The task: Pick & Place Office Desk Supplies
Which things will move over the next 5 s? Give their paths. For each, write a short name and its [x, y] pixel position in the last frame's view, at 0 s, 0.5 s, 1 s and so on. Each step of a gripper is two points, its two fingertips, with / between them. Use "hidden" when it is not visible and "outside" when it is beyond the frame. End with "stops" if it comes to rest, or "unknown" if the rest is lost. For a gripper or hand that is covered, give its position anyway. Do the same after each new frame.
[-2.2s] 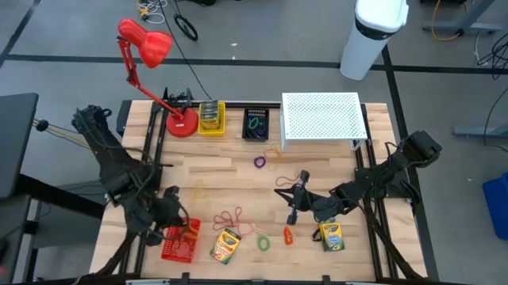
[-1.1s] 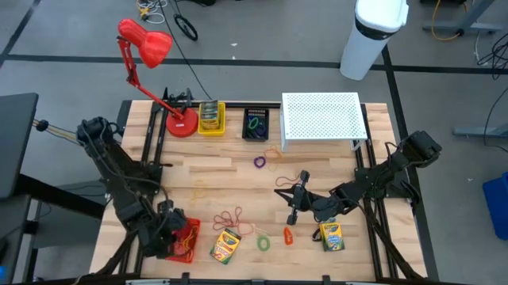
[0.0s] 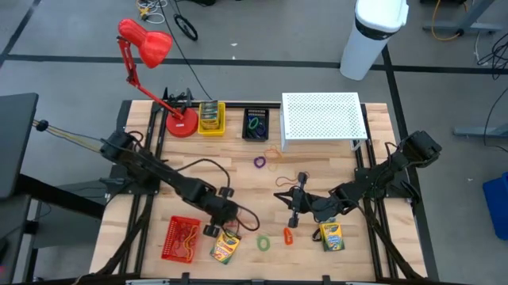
red rubber band: [223, 219] hidden [221, 213] [214, 210] [201, 204] [187, 213] [183, 229] [183, 239] stops
long red rubber band: [229, 219] [229, 219] [228, 217] [227, 213] [225, 208] stops
robot's left gripper: [231, 216]/[229, 222] [232, 216]/[230, 222] [231, 212]/[231, 212] [215, 195]/[215, 195] [208, 198]/[208, 198] [183, 220]/[183, 220] [175, 236]/[175, 237] [184, 226]/[184, 231] [190, 218]/[189, 225] [222, 212]/[222, 212] [237, 203]/[236, 204]

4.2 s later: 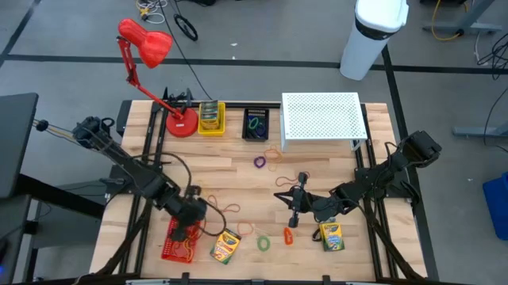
robot's left gripper: [201, 220]/[200, 222] [232, 209]/[232, 210] [240, 193]/[240, 193] [236, 172]/[236, 172] stops
robot's right gripper: [274, 195]/[274, 194] [274, 195]/[274, 194] [272, 192]/[272, 191] [271, 192]/[271, 191] [287, 194]/[288, 191] [314, 233]/[313, 225] [317, 235]/[315, 227] [313, 233]/[313, 231] [293, 227]/[293, 226] [288, 221]/[288, 220] [278, 217]/[278, 215]

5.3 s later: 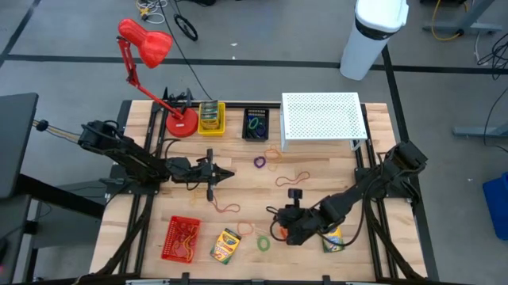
robot's left gripper: [235, 174]/[235, 174] [235, 174]/[235, 174] [235, 174]/[235, 174] [235, 173]/[235, 174] [234, 173]/[235, 174] [235, 173]/[235, 174] [242, 180]/[242, 181] [239, 189]/[239, 192] [232, 195]/[231, 197] [223, 204]/[222, 211] [222, 206]/[221, 213]
robot's right gripper: [278, 215]/[278, 213] [272, 209]/[272, 207] [254, 160]/[254, 159] [254, 121]/[254, 120] [255, 120]/[257, 117] [256, 133]/[257, 131] [265, 171]/[265, 171] [269, 189]/[269, 188] stops

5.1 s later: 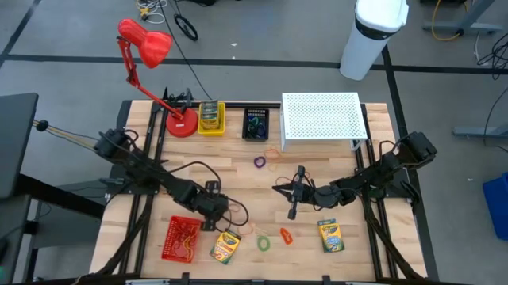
long red rubber band: [224, 206] [223, 207] [221, 210] [208, 223] [196, 236] [186, 247] [187, 244] [188, 241] [187, 240] [187, 239] hidden
robot's left gripper: [222, 206]/[221, 212] [223, 209]/[223, 212] [223, 210]/[223, 210] [209, 209]/[209, 209] [184, 229]/[184, 229] [172, 241]/[172, 241] [175, 245]/[175, 245] [175, 242]/[175, 242] [181, 237]/[181, 239] [186, 228]/[186, 240] [203, 232]/[202, 239]

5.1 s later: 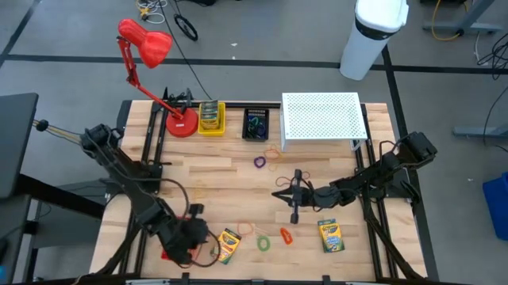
robot's left gripper: [209, 235]/[208, 241] [227, 227]/[224, 238] [242, 224]/[239, 233] [242, 228]/[239, 235] [239, 233]/[236, 239] [240, 234]/[237, 240] [238, 236]/[234, 242] [235, 239]/[235, 239] [228, 212]/[228, 212] [237, 223]/[235, 229] [240, 217]/[238, 223]

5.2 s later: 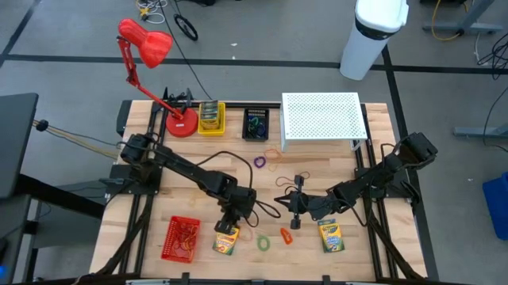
yellow crayon box: [226, 238] [226, 239] [224, 232] [222, 208] [224, 193] [224, 188] hidden hidden hidden hidden hidden
robot's left gripper: [239, 220]/[236, 226] [237, 225]/[235, 229] [234, 219]/[233, 219] [228, 194]/[228, 194] [231, 183]/[231, 183] [230, 185]/[230, 185] [229, 187]/[228, 192] [233, 184]/[230, 199] [225, 185]/[222, 198] [222, 187]/[221, 192] [214, 151]/[213, 156]

